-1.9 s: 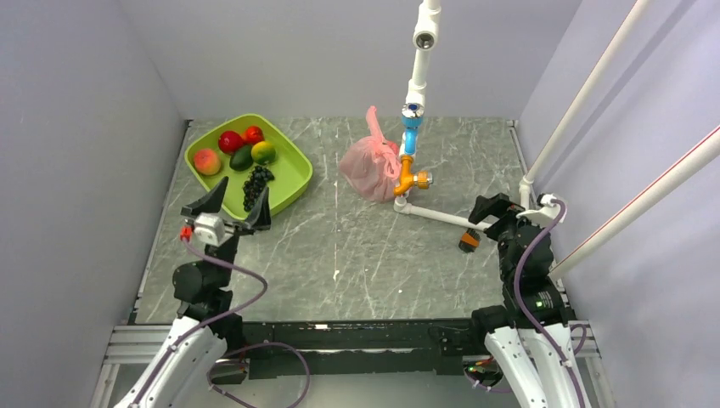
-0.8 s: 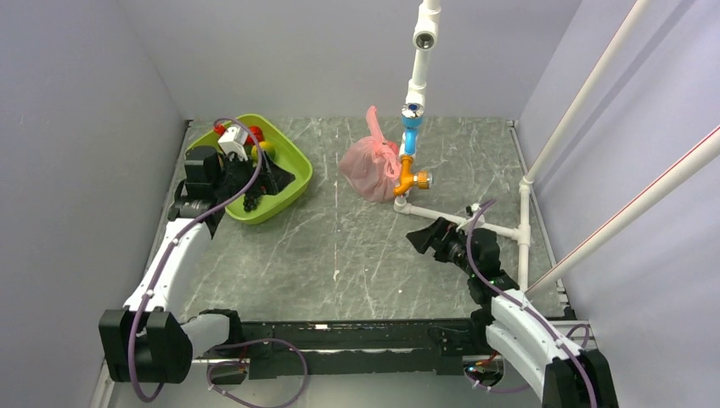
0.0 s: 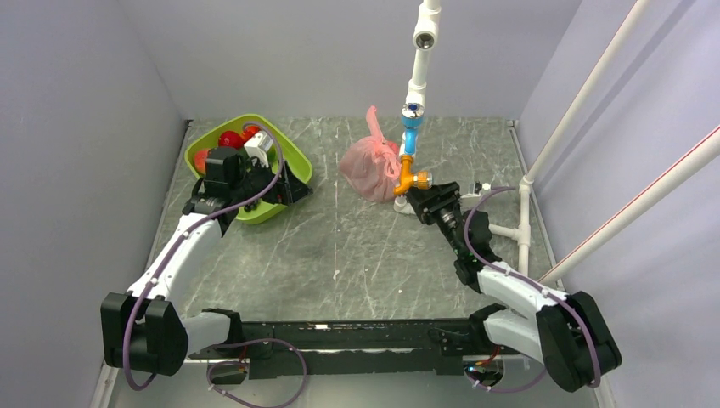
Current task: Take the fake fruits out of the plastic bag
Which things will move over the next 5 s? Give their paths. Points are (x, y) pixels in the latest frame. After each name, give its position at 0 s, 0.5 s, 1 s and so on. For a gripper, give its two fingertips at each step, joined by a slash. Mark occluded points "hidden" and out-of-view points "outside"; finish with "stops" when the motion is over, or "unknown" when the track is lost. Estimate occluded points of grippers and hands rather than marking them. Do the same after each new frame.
pink plastic bag: (371, 165) (371, 165) (368, 170) (359, 199) (355, 213) (354, 214) (354, 216) (356, 218) (356, 225) (354, 230) (353, 232)
robot's left gripper: (292, 186)/(312, 190) (292, 186)/(312, 191) (290, 185)/(309, 190) (298, 190)/(317, 195) (312, 201)/(333, 214) (318, 194)/(339, 206) (325, 202)/(344, 214) (337, 217)/(337, 217) (345, 222)/(345, 222) (352, 233)/(352, 233) (354, 235)/(354, 235)
robot's right gripper: (406, 181)/(407, 192) (397, 165)/(397, 175) (380, 197)/(380, 197) (370, 247)/(370, 247) (374, 262)/(374, 262) (378, 269)/(378, 269) (377, 272)/(377, 273) (378, 256)/(386, 256) (394, 232)/(415, 232) (374, 229)/(388, 226) (374, 223)/(390, 227)

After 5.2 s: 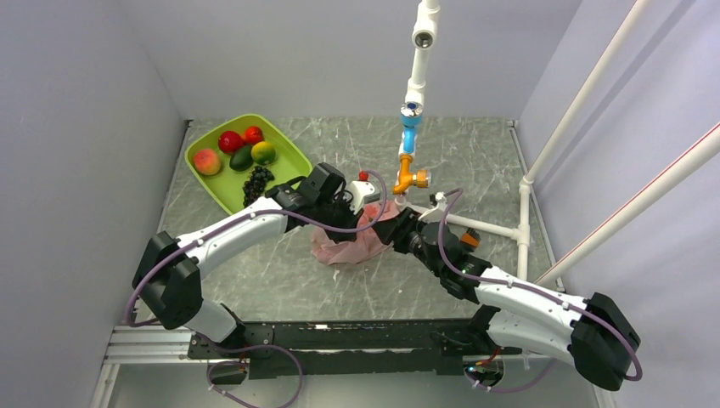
pink plastic bag: (353, 233) (354, 234) (362, 231) (372, 229) (368, 234) (366, 234) (365, 234) (363, 233) (360, 232) stops
robot's left gripper: (356, 239)/(356, 239) (357, 240)/(357, 240) (347, 224)/(347, 224) (340, 216)/(343, 221) (349, 217)/(358, 235) (348, 219)/(361, 239) (348, 212)/(358, 228) (352, 230)/(352, 230) (353, 223)/(353, 223) (355, 226)/(355, 226) (358, 230)/(358, 230)
robot's right gripper: (373, 223)/(385, 227) (380, 224)/(383, 226) (400, 226)/(400, 227) (413, 235)/(413, 235) (394, 239)/(394, 239) (390, 238)/(391, 238) (390, 238)/(390, 238) (392, 237)/(393, 238) (386, 232)/(400, 231) (368, 229)/(386, 234) (374, 225)/(389, 234)

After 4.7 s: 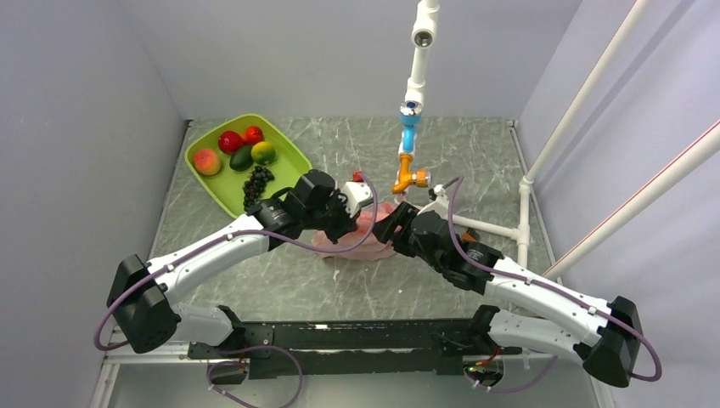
robot's left gripper: (357, 228)/(357, 228) (359, 232)/(359, 232) (360, 233)/(360, 233) (345, 212)/(345, 212) (333, 207)/(336, 209) (333, 204)/(351, 228) (331, 204)/(356, 232) (347, 225)/(381, 233) (356, 224)/(388, 246) (297, 239)/(329, 253) (303, 253)/(303, 253)
robot's right gripper: (372, 226)/(389, 234) (369, 223)/(385, 232) (380, 225)/(383, 226) (404, 226)/(405, 226) (409, 231)/(409, 231) (397, 237)/(397, 237) (392, 232)/(392, 232) (388, 232)/(388, 233) (389, 231)/(389, 231) (392, 232)/(393, 232) (412, 230)/(423, 229)

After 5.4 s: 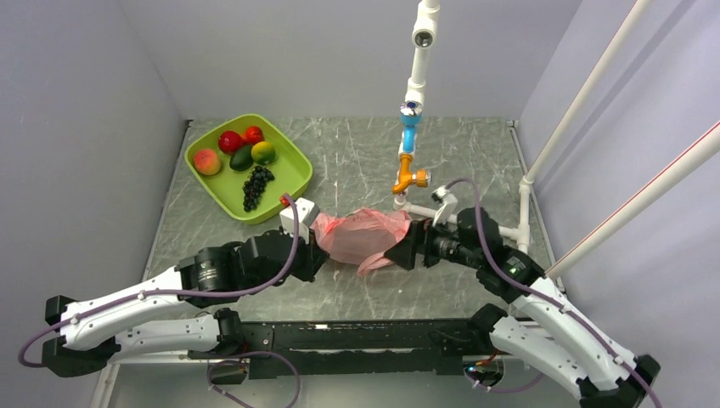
pink plastic bag: (362, 238) (365, 235) (369, 232) (365, 230) (360, 227) (319, 235) (307, 238) (310, 240) (313, 242) (339, 234) (342, 244)
robot's left gripper: (329, 254)/(329, 254) (335, 253)/(335, 253) (331, 249)/(331, 249) (330, 248)/(330, 248) (303, 236)/(303, 236) (281, 186)/(281, 186) (287, 211)/(287, 211) (283, 212)/(283, 212) (272, 209)/(272, 209) (264, 177)/(264, 177) (278, 224)/(278, 224)
robot's right gripper: (384, 254)/(405, 247) (362, 274)/(385, 271) (344, 262)/(368, 259) (353, 258)/(368, 257) (379, 238)/(379, 238) (432, 202)/(434, 201) (320, 298)/(335, 261) (293, 285)/(293, 254) (314, 245)/(314, 244) (389, 175)/(390, 175) (376, 246)/(389, 229)

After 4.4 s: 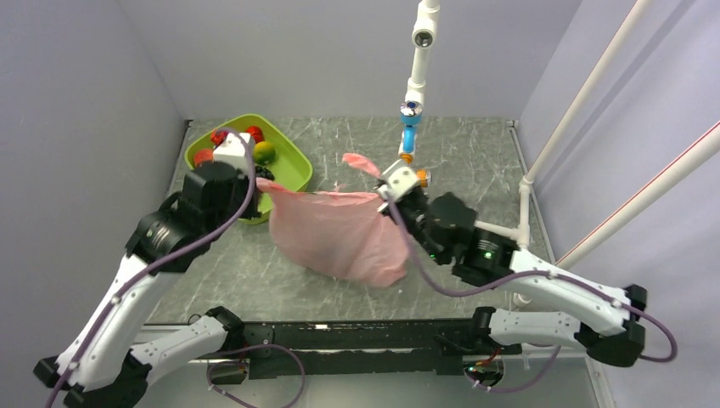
pink plastic bag: (339, 231) (341, 241) (343, 248) (336, 249) (329, 250) (330, 254) (329, 255) (328, 255) (329, 255) (329, 256) (324, 261)
robot's left gripper: (259, 191)/(259, 191) (279, 212)/(279, 212) (275, 225)/(275, 225) (268, 221)/(268, 221) (265, 214)/(265, 214) (265, 216)/(265, 216) (264, 220)/(264, 220) (249, 231)/(274, 236) (273, 254)/(291, 258) (288, 251)/(306, 237) (301, 237)/(323, 220)
robot's right gripper: (378, 179)/(378, 179) (387, 221)/(395, 214) (361, 241)/(385, 210) (332, 258)/(336, 246) (352, 312)/(355, 301) (320, 248)/(348, 219) (318, 236)/(336, 220) (328, 227)/(329, 226) (331, 214)/(332, 214) (328, 218)/(329, 217) (327, 220)/(328, 219)

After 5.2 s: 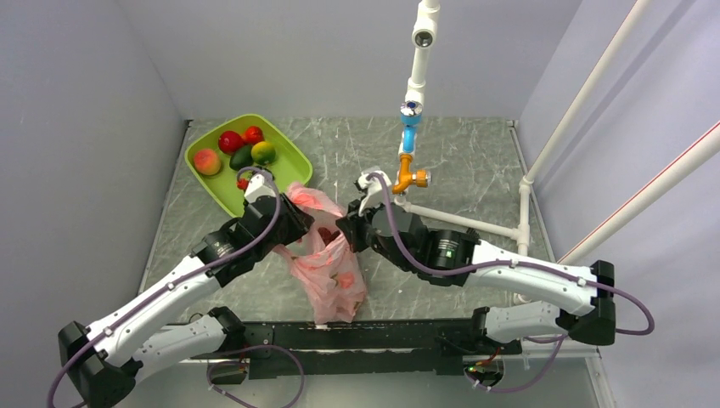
pink plastic bag: (323, 258) (317, 252) (316, 259) (315, 261) (319, 253) (345, 205) (329, 248) (324, 250) (322, 252) (328, 252) (330, 256)
robot's left gripper: (305, 221)/(311, 218) (290, 223)/(290, 223) (280, 246)/(280, 246) (285, 247)/(285, 247) (288, 243)/(288, 243) (312, 173)/(312, 173) (291, 250)/(291, 250) (258, 241)/(282, 241) (248, 241)/(268, 249) (302, 267)/(315, 269) (319, 272)/(332, 276)
robot's right gripper: (337, 220)/(338, 220) (377, 201)/(377, 201) (396, 195)/(396, 195) (322, 267)/(343, 235) (313, 230)/(313, 229) (350, 189)/(350, 188) (325, 333)/(324, 320) (322, 335)/(329, 303) (316, 266)/(345, 243) (344, 260)/(346, 259) (352, 261)/(352, 261)

